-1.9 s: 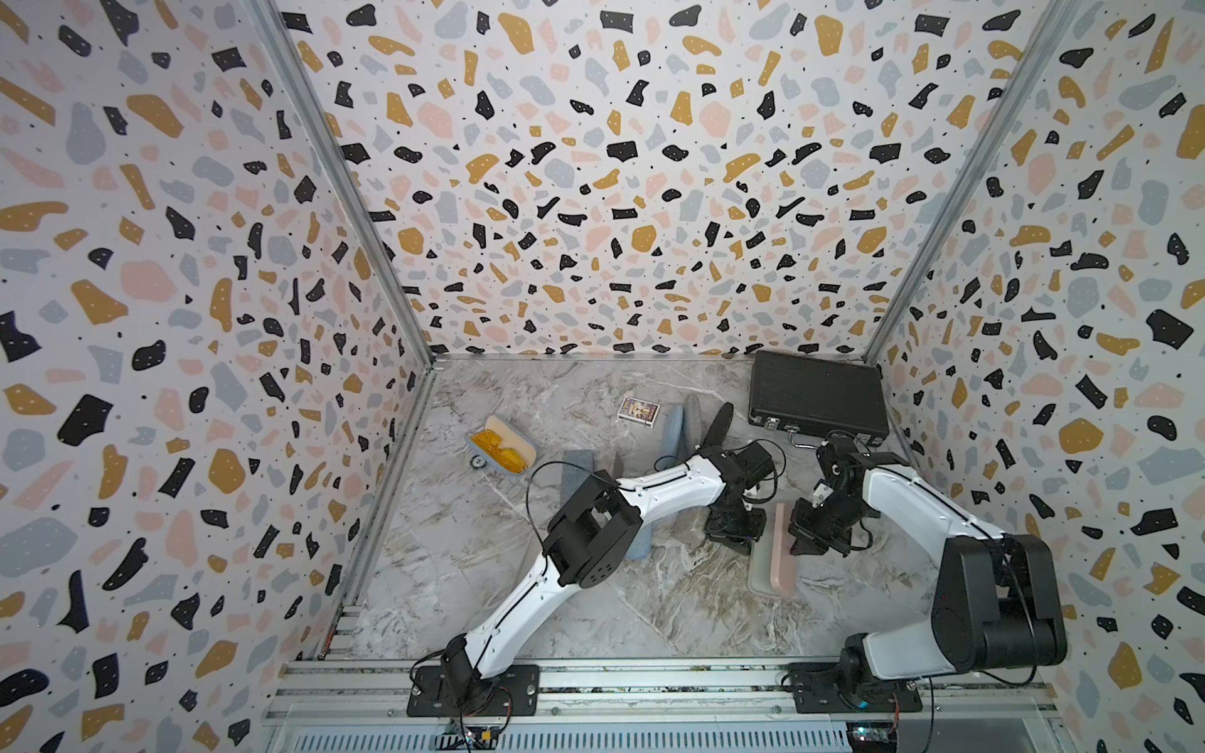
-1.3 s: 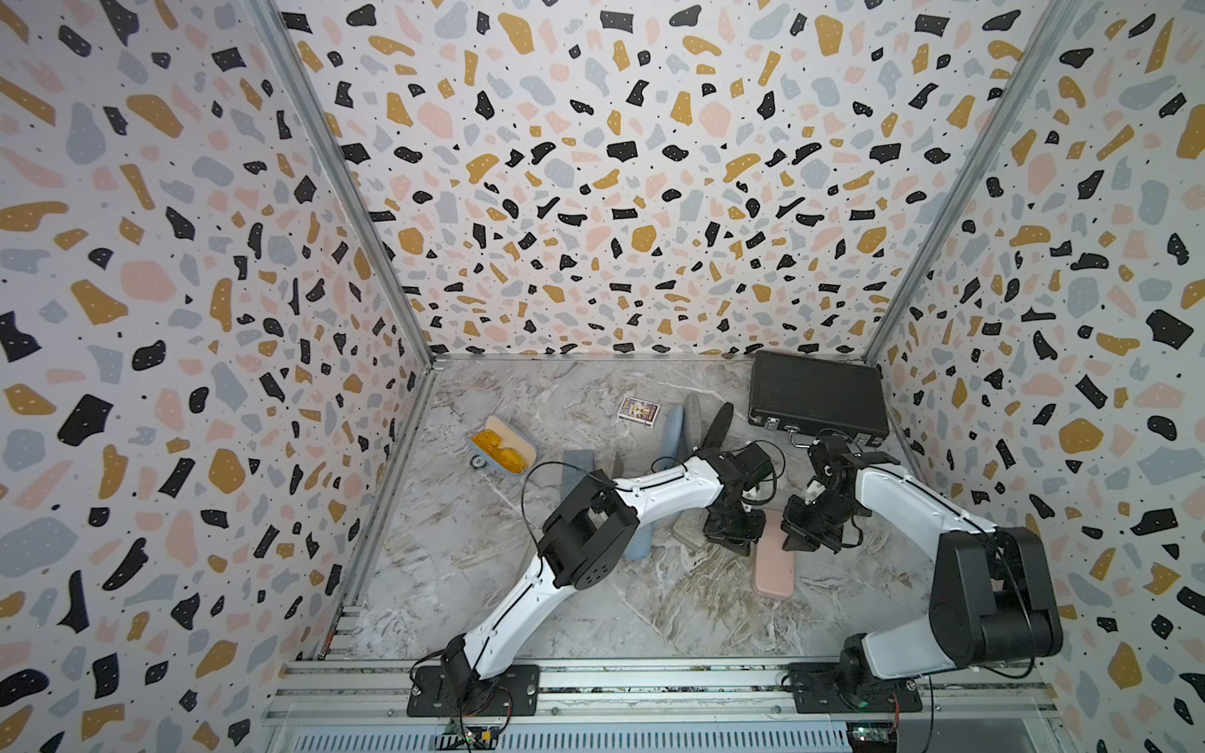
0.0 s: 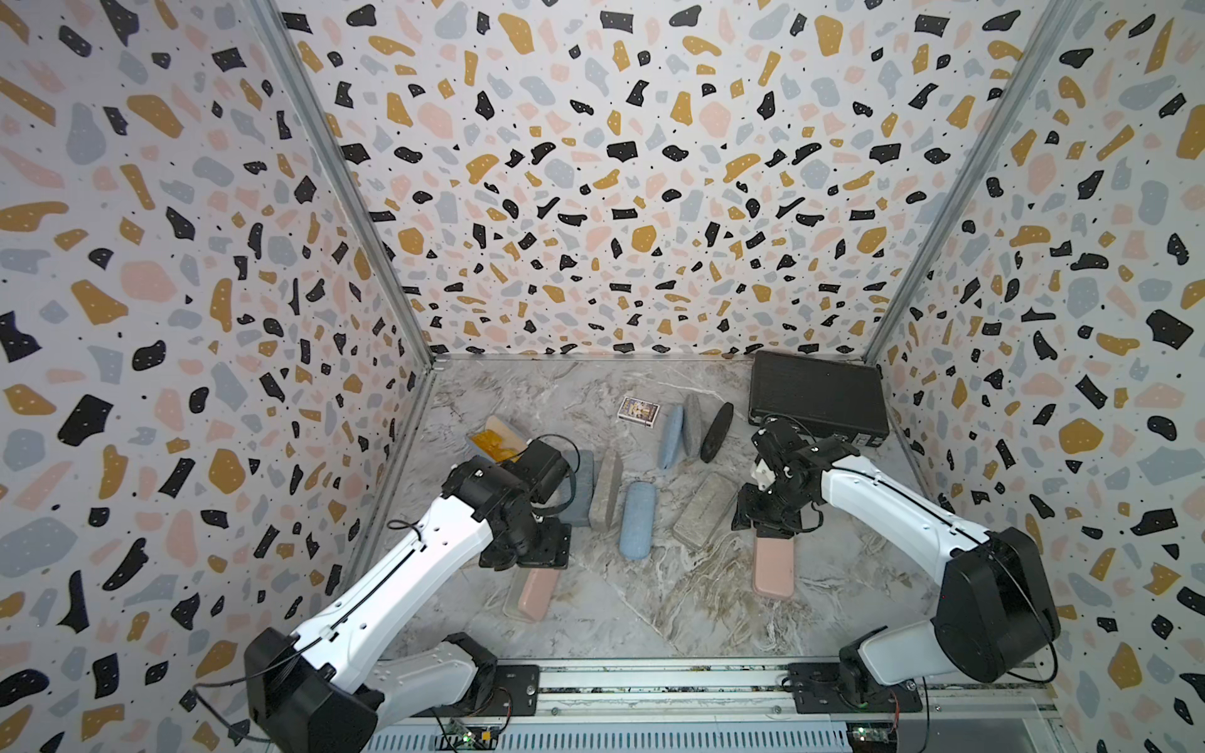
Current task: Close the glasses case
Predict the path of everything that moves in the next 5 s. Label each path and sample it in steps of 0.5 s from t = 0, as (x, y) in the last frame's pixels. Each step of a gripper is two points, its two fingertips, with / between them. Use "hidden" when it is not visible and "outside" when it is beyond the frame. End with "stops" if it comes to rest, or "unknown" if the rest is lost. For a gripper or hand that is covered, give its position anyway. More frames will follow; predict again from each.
pink glasses case: (544, 569) (544, 569) (541, 575) (559, 574) (585, 572) (611, 564) (628, 551) (628, 572) stops
robot's left gripper: (510, 558)/(560, 558) (520, 568)/(563, 565) (547, 571)/(568, 568) (568, 570)/(572, 569) (606, 559)/(610, 558) (638, 559)/(642, 558) (652, 546)/(656, 546) (652, 566)/(656, 566) (647, 564)/(661, 562) (624, 526)/(625, 526) (578, 561)/(579, 561)
robot's right gripper: (733, 527)/(757, 533) (728, 528)/(751, 534) (729, 527)/(752, 533) (730, 529)/(752, 535) (731, 531)/(753, 537) (733, 531)/(756, 537) (735, 531)/(758, 536) (734, 528)/(756, 534) (733, 528)/(756, 534) (735, 527)/(735, 527) (700, 545)/(700, 545)

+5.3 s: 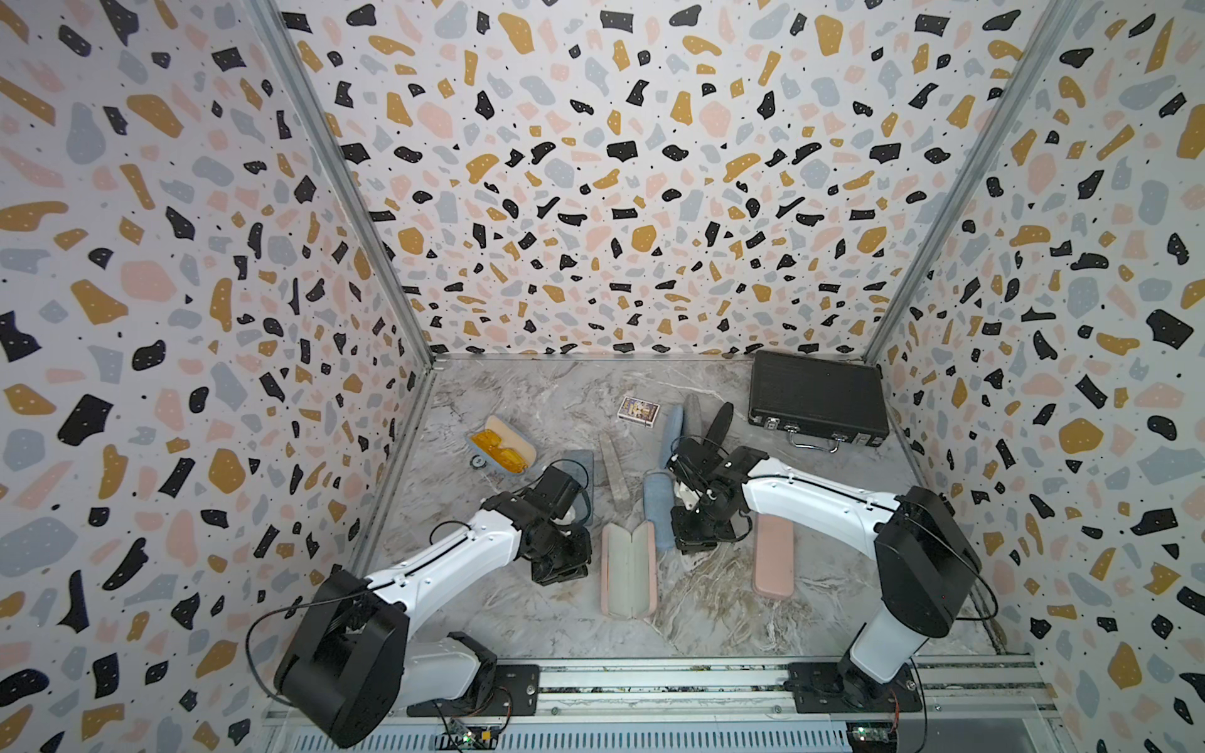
robot's left gripper: (585, 573)/(586, 572) (595, 575)/(596, 574) (609, 574)/(610, 574) (609, 574)/(610, 574) (612, 572)/(612, 572) (615, 569)/(616, 568) (586, 536)/(595, 534) (518, 499)/(552, 482) (494, 482)/(525, 463) (490, 473)/(512, 458) (489, 469)/(505, 459)
robot's right gripper: (684, 550)/(684, 550) (669, 553)/(669, 553) (661, 557)/(661, 557) (659, 557)/(659, 557) (653, 560)/(653, 560) (631, 560)/(631, 560) (641, 549)/(652, 547) (668, 513)/(684, 511) (695, 496)/(710, 496) stops

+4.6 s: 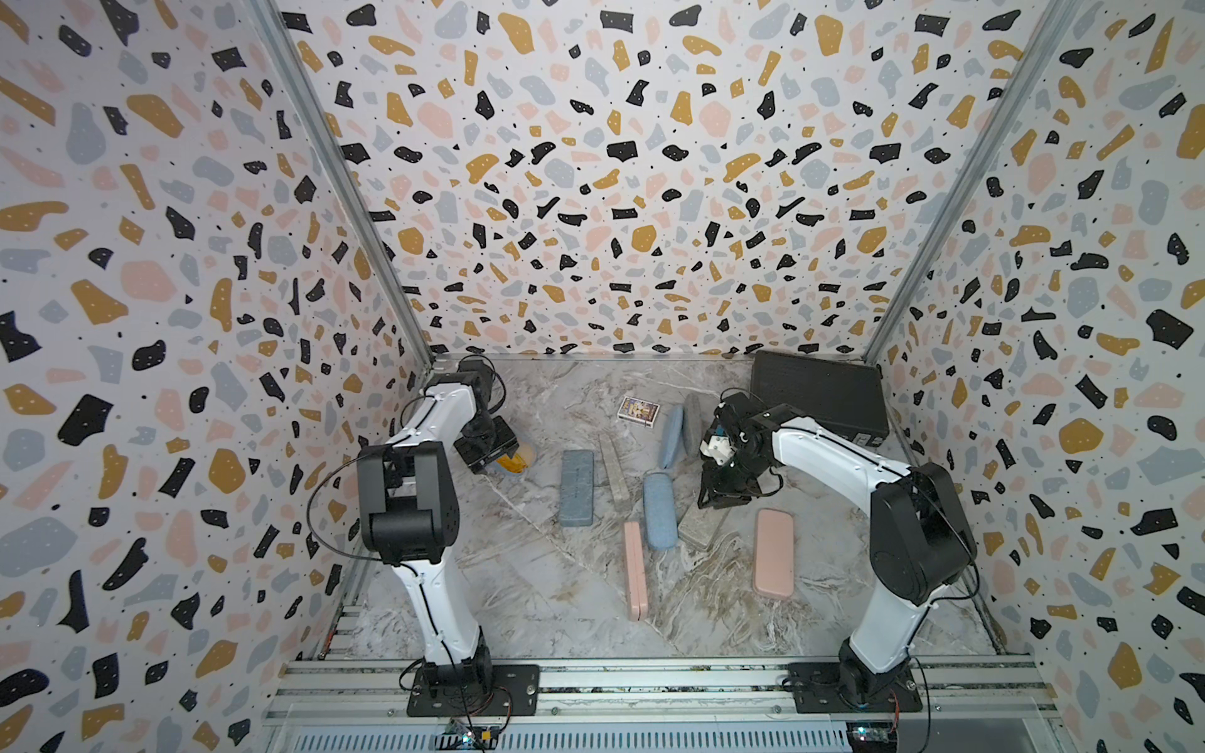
blue glasses case with yellow cloth: (503, 446) (503, 446) (503, 446) (503, 446) (503, 442) (501, 427) (568, 448) (619, 494) (666, 546) (691, 577) (698, 579)
robot's left gripper: (488, 472)/(510, 458) (488, 469)/(503, 459) (486, 466)/(497, 458) (489, 465)/(495, 460) (491, 466)/(493, 464) (487, 451)/(489, 449) (533, 460)/(536, 459) (618, 494)/(621, 495) (662, 553)/(664, 554) (662, 583)/(664, 583) (666, 593)/(668, 593)
robot's right gripper: (699, 506)/(713, 507) (695, 504)/(709, 505) (692, 505)/(706, 506) (691, 505)/(704, 506) (689, 505)/(703, 506) (692, 502)/(705, 503) (721, 503)/(736, 505) (770, 506)/(789, 512) (780, 518)/(799, 524) stops

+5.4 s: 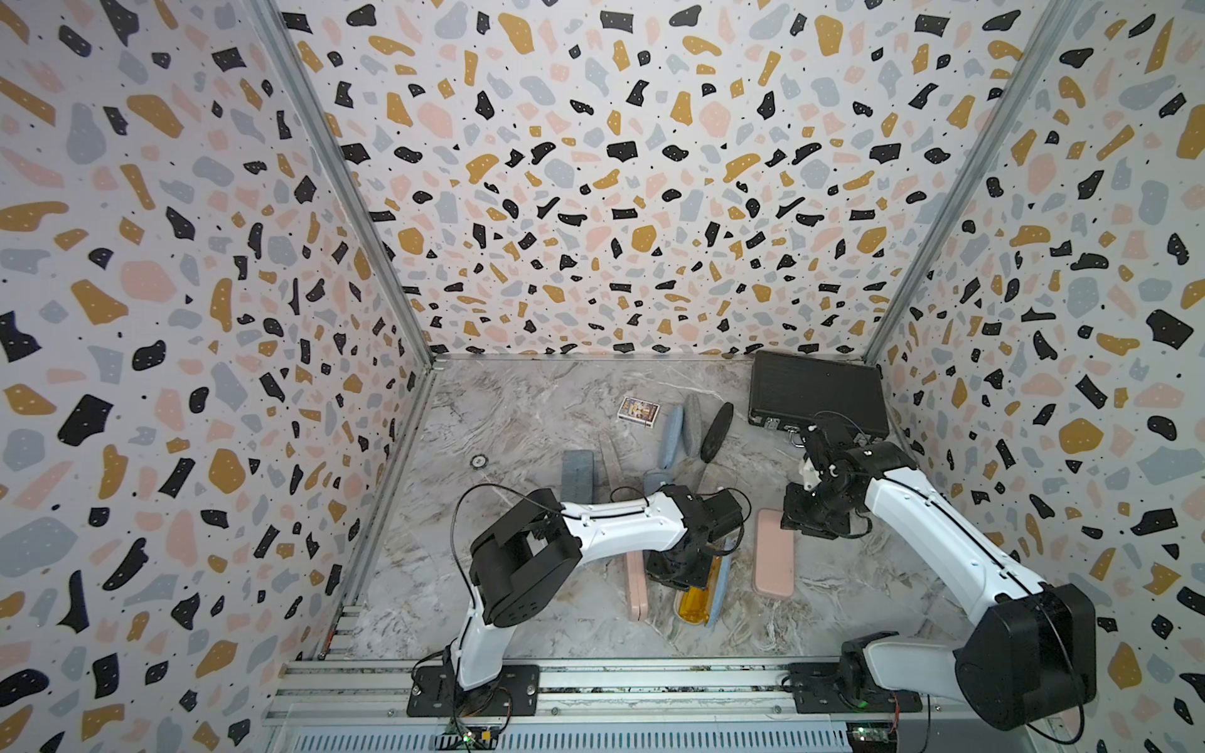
pink glasses case: (635, 570) (635, 570) (635, 570) (631, 570) (631, 570) (614, 573) (602, 574) stops
robot's left gripper: (679, 586)/(680, 587) (686, 574)/(690, 575) (665, 570)/(669, 571) (654, 567)/(676, 570) (648, 561)/(677, 565) (637, 572)/(647, 574) (647, 575)/(648, 575) (664, 575)/(665, 575) (671, 573)/(672, 573) stops
robot's right gripper: (783, 525)/(803, 530) (784, 527)/(804, 532) (784, 525)/(804, 531) (786, 528)/(806, 534) (784, 536)/(806, 543) (780, 554)/(780, 554) (764, 555)/(764, 555) (751, 559)/(751, 559) (743, 559)/(743, 559) (731, 562)/(731, 562) (731, 564)/(731, 564)

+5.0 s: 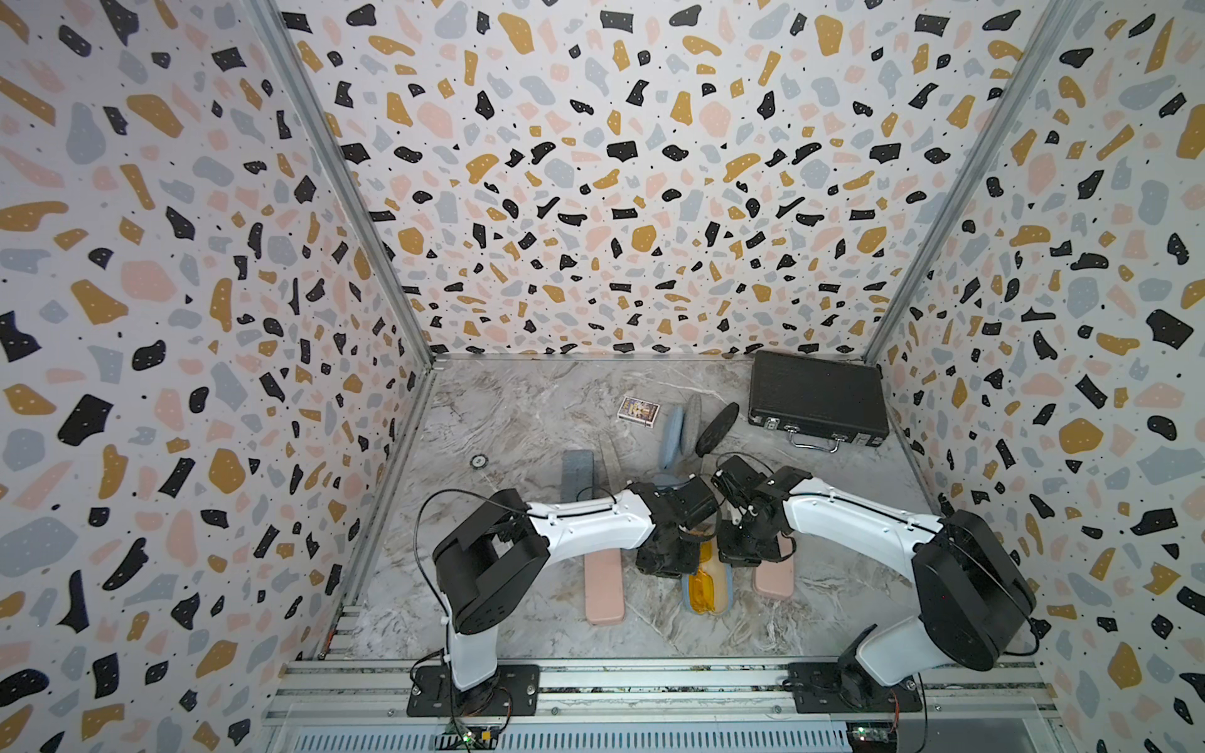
blue glasses case with yellow cloth: (706, 569) (699, 569) (699, 570) (700, 570) (700, 568) (700, 567) (700, 566) (699, 565) (691, 567) (669, 567) (663, 530)
light blue oval glasses case: (659, 510) (659, 510) (659, 510) (659, 510) (659, 510) (658, 510) (655, 510) (655, 510) (655, 510) (655, 507) (651, 478)
robot's left gripper: (679, 573)/(680, 574) (671, 576)/(672, 576) (673, 577)/(674, 577) (686, 581)/(687, 581) (688, 549)/(689, 549) (608, 521)/(609, 521) (572, 542)/(574, 542) (568, 549)/(569, 549) (571, 552)/(573, 552) (571, 564)/(572, 564) (570, 566)/(573, 565)
robot's right gripper: (731, 564)/(731, 564) (719, 560)/(719, 560) (714, 559)/(714, 559) (709, 556)/(712, 556) (722, 550)/(746, 550) (710, 565)/(751, 547) (693, 587)/(730, 558) (699, 566)/(705, 560) (686, 571)/(697, 567) (666, 572)/(677, 574) (664, 525)/(674, 528)

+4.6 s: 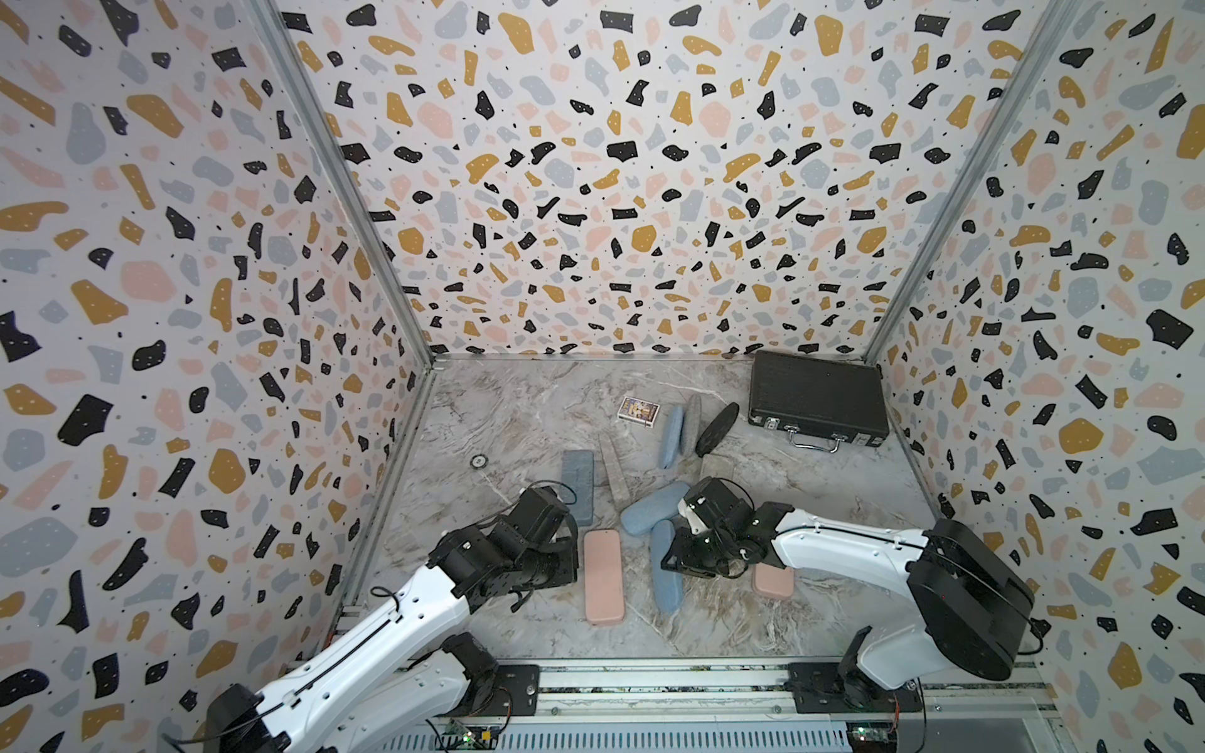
blue glasses case with yellow cloth: (665, 567) (663, 521) (678, 523) (678, 523) (678, 523) (678, 523) (680, 523) (680, 523) (675, 522) (668, 519) (666, 519)
grey marbled glasses case: (612, 467) (601, 446) (601, 446) (601, 446) (601, 446) (601, 446) (650, 439) (721, 526) (718, 570) (690, 575) (689, 577)
light blue oval glasses case: (655, 506) (650, 471) stops
robot's left gripper: (570, 564)/(572, 564) (570, 566)/(574, 565) (558, 555)/(574, 552) (531, 549)/(556, 543) (527, 567)/(552, 560) (528, 575)/(552, 567) (544, 578)/(567, 569) (556, 567)/(579, 559) stops
robot's right gripper: (665, 563)/(676, 566) (662, 520)/(673, 523) (680, 514)/(707, 515) (618, 475)/(644, 463) (604, 470)/(628, 456) (605, 463)/(616, 456) (655, 470)/(668, 465) (726, 582)/(740, 584) (715, 595)/(728, 600) (677, 599)/(690, 601) (674, 602)/(699, 607)

